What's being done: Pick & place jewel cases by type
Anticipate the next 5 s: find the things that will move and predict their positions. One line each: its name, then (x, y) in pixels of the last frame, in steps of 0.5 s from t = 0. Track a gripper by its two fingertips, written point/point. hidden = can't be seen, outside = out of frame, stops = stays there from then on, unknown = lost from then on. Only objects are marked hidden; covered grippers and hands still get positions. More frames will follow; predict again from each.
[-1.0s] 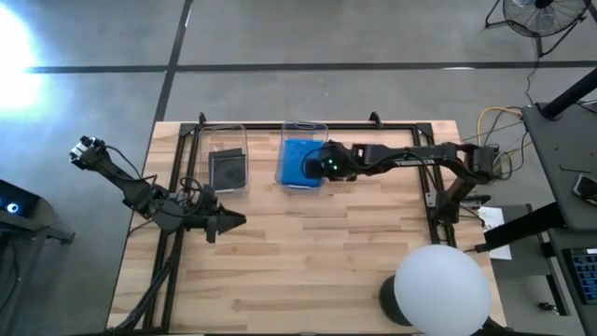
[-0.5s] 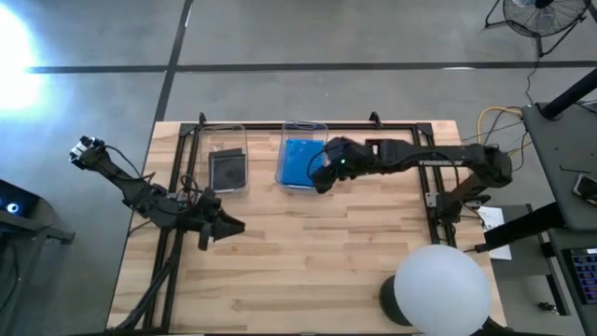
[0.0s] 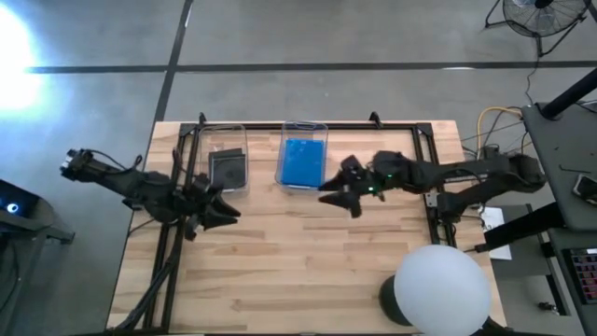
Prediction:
robot's left gripper: (239, 216)/(237, 220) (237, 192)/(235, 197) (228, 193)/(227, 197) (234, 200)/(233, 204) (233, 181)/(234, 183) (237, 205)/(235, 209) stops
robot's right gripper: (316, 196)/(316, 187) (354, 196)/(350, 186) (360, 197)/(358, 185) (362, 201)/(359, 188) (366, 204)/(363, 191) stops

